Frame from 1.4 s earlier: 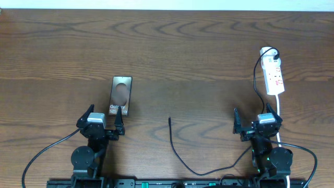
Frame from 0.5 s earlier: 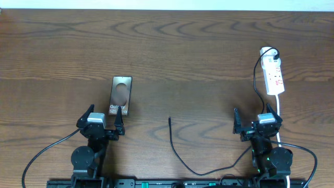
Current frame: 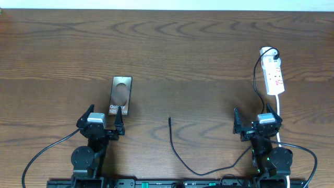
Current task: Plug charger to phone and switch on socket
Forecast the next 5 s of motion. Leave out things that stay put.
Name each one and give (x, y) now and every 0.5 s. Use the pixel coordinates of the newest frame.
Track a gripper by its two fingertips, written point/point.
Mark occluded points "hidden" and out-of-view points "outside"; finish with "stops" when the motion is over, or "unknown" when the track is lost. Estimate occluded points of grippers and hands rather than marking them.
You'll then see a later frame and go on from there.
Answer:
robot's left gripper: (95, 105)/(120, 108) (95, 105)/(120, 108) (95, 105)/(120, 108) (95, 105)/(120, 108) (96, 106)/(121, 109) (97, 106)/(123, 109) (93, 92)/(121, 95) (101, 70)/(127, 69) (111, 84)/(125, 83) (103, 86)/(128, 84) (105, 94)/(129, 93)

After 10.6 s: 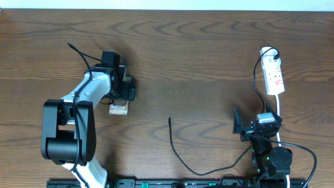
Galaxy smartphone: (121, 96) (119, 96) (119, 96) (119, 96) (119, 94) (122, 90) (136, 87) (151, 74) (162, 64) (157, 60) (157, 60)
robot's left gripper: (109, 94)/(131, 96) (109, 93)/(131, 95) (112, 93)/(129, 95) (112, 93)/(128, 95) (112, 94)/(128, 96) (113, 85)/(130, 86) (132, 87)/(146, 85) (157, 74)/(163, 65) (162, 70)/(162, 51) (156, 68)/(155, 47) (156, 68)/(154, 46)

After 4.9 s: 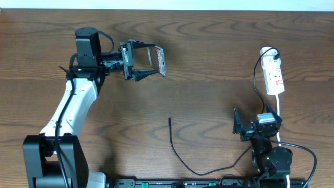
Galaxy smartphone: (157, 60) (157, 61) (157, 61) (158, 61) (158, 61) (158, 61) (158, 61) (158, 61) (151, 65) (145, 69) (151, 76)
robot's left gripper: (156, 68)/(154, 46) (156, 69)/(155, 47) (156, 68)/(155, 46) (156, 69)/(155, 47) (156, 69)/(155, 47) (156, 69)/(155, 47) (156, 68)/(155, 47) (156, 68)/(155, 47) (155, 65)/(153, 44) (145, 77)/(145, 57) (148, 84)/(150, 65)
robot's right gripper: (236, 109)/(264, 105) (236, 109)/(264, 105) (236, 109)/(264, 105) (236, 109)/(264, 105) (235, 109)/(264, 104) (232, 109)/(260, 102) (229, 96)/(257, 85) (204, 73)/(217, 59) (199, 76)/(205, 67) (186, 76)/(197, 67) (172, 79)/(187, 71)

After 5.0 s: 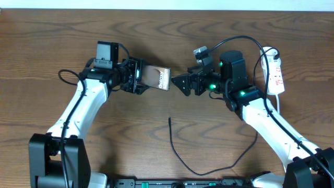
Galaxy smartphone: (151, 76) (159, 77) (164, 78) (167, 79) (169, 80) (171, 80) (182, 71) (184, 64) (174, 61) (163, 60) (159, 61)
robot's left gripper: (148, 84)/(150, 65) (155, 85)/(158, 66) (160, 86)/(163, 67) (165, 85)/(167, 66) (168, 86)/(171, 67) (168, 86)/(172, 63) (165, 80)/(168, 56) (157, 72)/(160, 49) (155, 66)/(158, 43) (155, 65)/(156, 43) (154, 62)/(155, 44)
robot's right gripper: (172, 79)/(187, 71) (167, 82)/(182, 75) (167, 79)/(180, 74) (166, 80)/(178, 75) (170, 78)/(174, 76) (173, 79)/(173, 79) (184, 69)/(184, 69) (192, 63)/(192, 63) (174, 55)/(174, 55) (166, 59)/(166, 60) (161, 62)/(161, 62)

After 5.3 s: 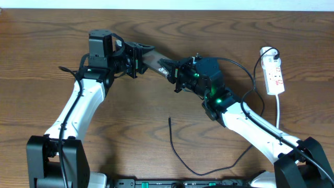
Galaxy smartphone: (156, 62) (154, 61) (152, 59) (125, 58) (108, 64) (107, 68) stops
robot's left gripper: (153, 58)/(154, 48) (153, 53)/(154, 52) (149, 52)/(149, 51) (119, 47)/(119, 45) (102, 52)/(102, 52) (106, 55)/(106, 54) stops
robot's right gripper: (160, 62)/(160, 63) (161, 61)/(160, 62) (159, 57)/(158, 69) (167, 46)/(170, 65) (168, 66)/(184, 74) (167, 101)/(190, 103) (164, 109)/(189, 111) (161, 117)/(185, 118) (161, 125)/(180, 125) (171, 126)/(171, 126) (160, 106)/(160, 106)

